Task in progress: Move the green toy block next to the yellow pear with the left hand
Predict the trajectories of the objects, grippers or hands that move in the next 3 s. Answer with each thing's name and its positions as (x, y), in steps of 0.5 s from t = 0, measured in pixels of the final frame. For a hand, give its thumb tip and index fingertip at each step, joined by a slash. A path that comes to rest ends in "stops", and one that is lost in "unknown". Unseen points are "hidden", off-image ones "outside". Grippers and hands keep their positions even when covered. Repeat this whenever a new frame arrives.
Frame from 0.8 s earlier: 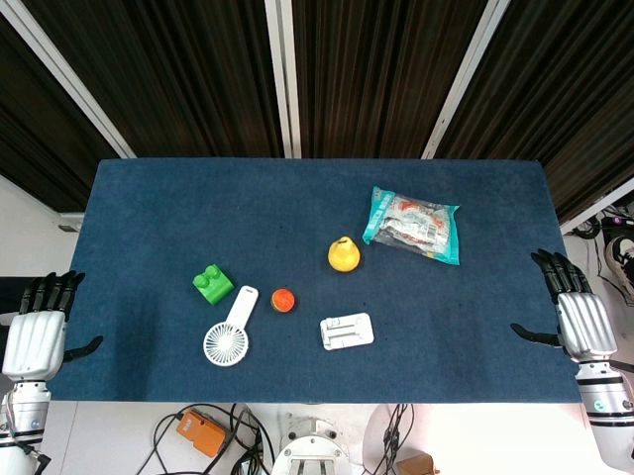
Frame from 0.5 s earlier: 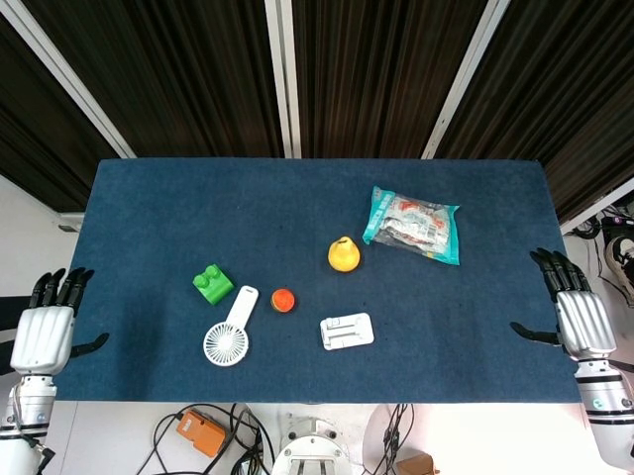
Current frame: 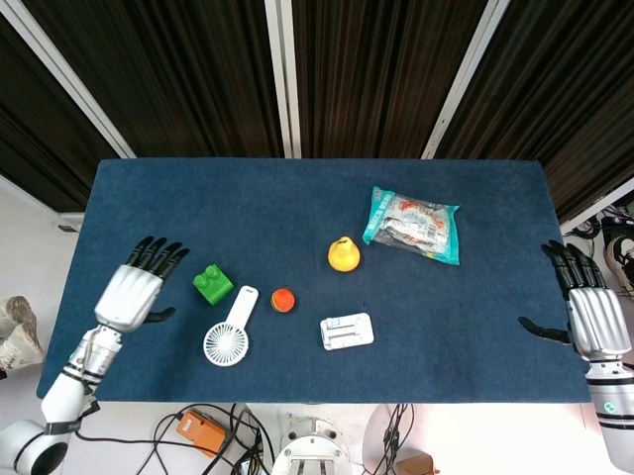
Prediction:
green toy block: (213, 284) (213, 284) (214, 283) (240, 266) (275, 249) stops
left robot hand: (174, 310)/(189, 249) (203, 308)/(231, 259) (208, 302)/(233, 267) (232, 283)/(255, 252) (268, 266)/(290, 235) (278, 267)/(305, 229) (242, 263)/(260, 206)
right robot hand: (519, 319)/(542, 245) (522, 324)/(546, 252) (520, 325)/(544, 254) (520, 326)/(544, 255) (528, 328)/(553, 257) (531, 330)/(559, 259) (535, 331)/(563, 260)

